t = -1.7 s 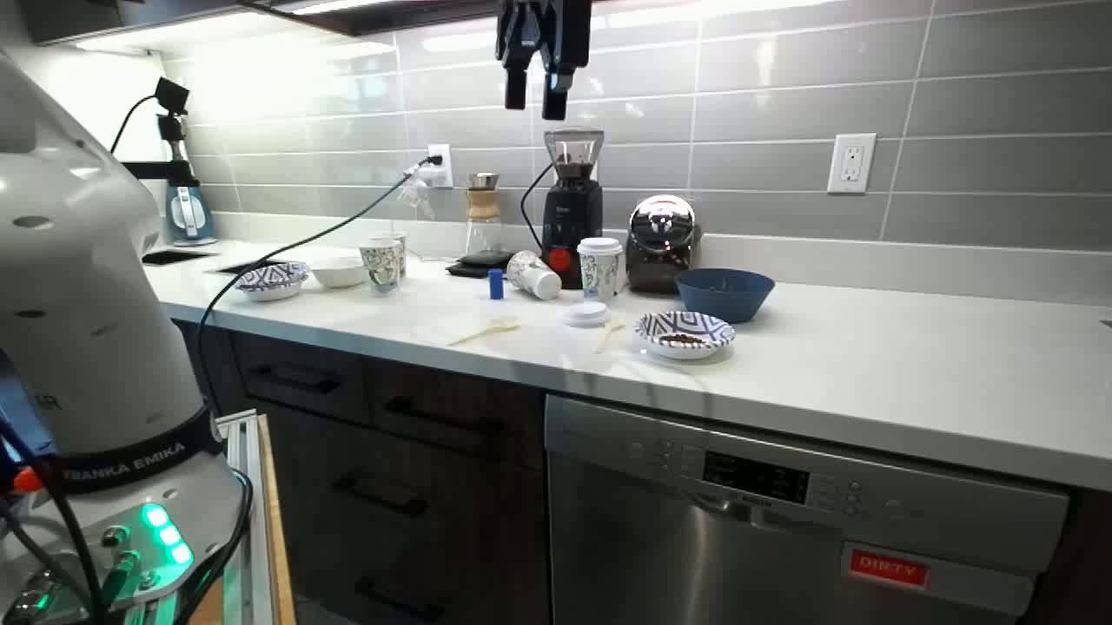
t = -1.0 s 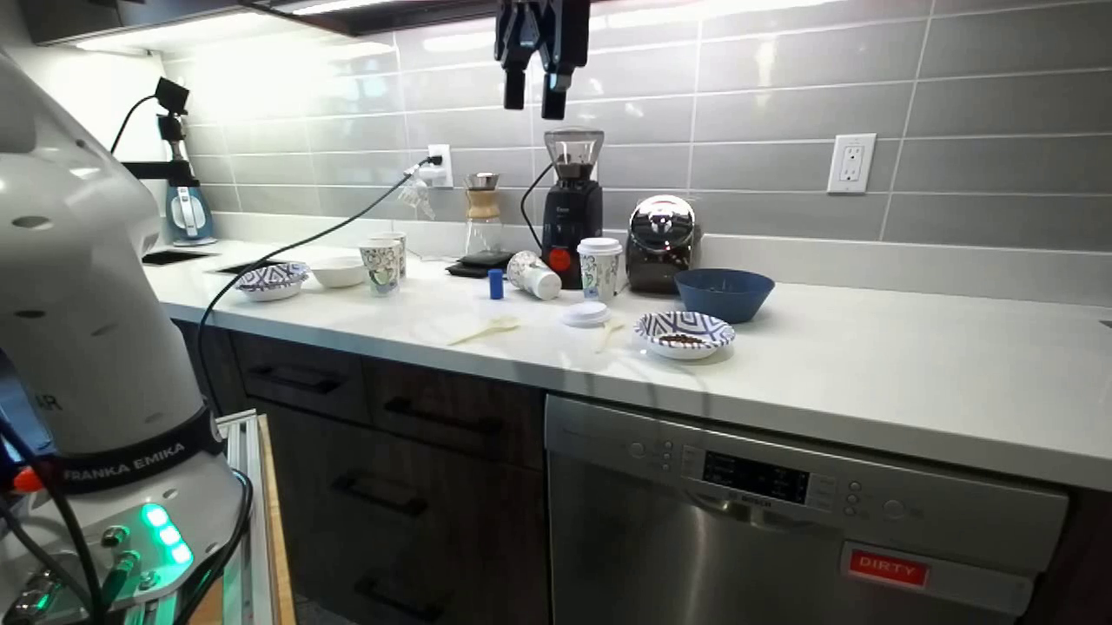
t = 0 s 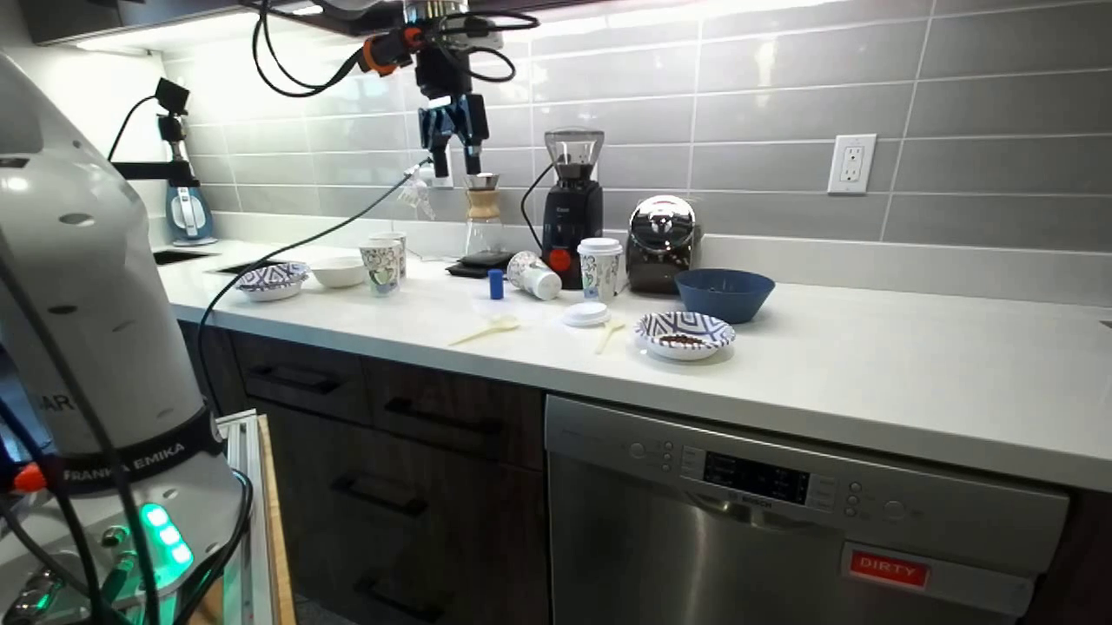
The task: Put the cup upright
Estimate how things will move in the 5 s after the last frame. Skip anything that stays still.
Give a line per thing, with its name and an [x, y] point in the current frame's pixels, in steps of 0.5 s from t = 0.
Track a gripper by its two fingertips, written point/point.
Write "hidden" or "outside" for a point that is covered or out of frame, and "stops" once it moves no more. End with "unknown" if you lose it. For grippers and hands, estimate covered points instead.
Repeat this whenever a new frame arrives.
gripper: [474, 173]/[445, 177] [478, 182]/[453, 192] [503, 183]/[482, 196] [508, 187]/[493, 202] [508, 186]/[493, 201] [495, 191]/[487, 207] [508, 199]/[504, 217] [517, 220]/[513, 236] [529, 229]/[523, 245] stops

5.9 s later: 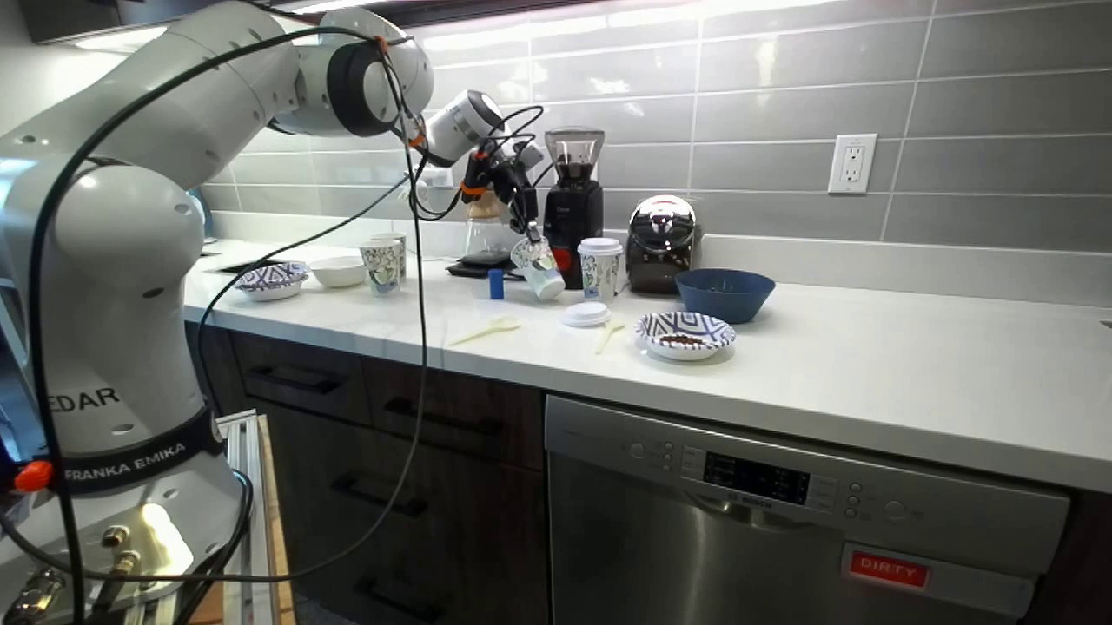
patterned paper cup: [537, 266] [532, 258] [538, 264] [527, 266] [514, 265] [510, 263] [511, 263] [521, 265] [527, 272] [530, 281] [531, 283]
gripper: [536, 239]/[536, 240] [533, 228]/[533, 229] [548, 244]/[547, 244] [533, 243]/[533, 243] [524, 245]/[523, 244] [521, 245]/[521, 245] [517, 240]/[517, 239] [527, 245]/[526, 245] [536, 256]/[535, 256] stops

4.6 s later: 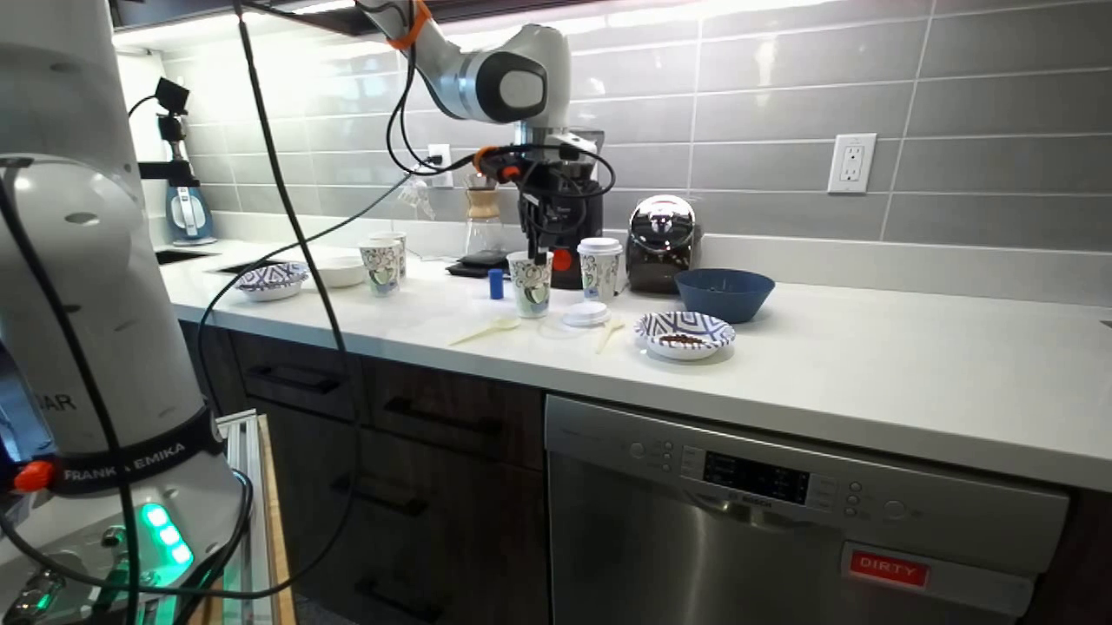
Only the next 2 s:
gripper: [541, 264]/[535, 259] [543, 249]/[524, 237] [578, 219]/[541, 209] [605, 243]/[564, 235] [607, 243]/[563, 238]

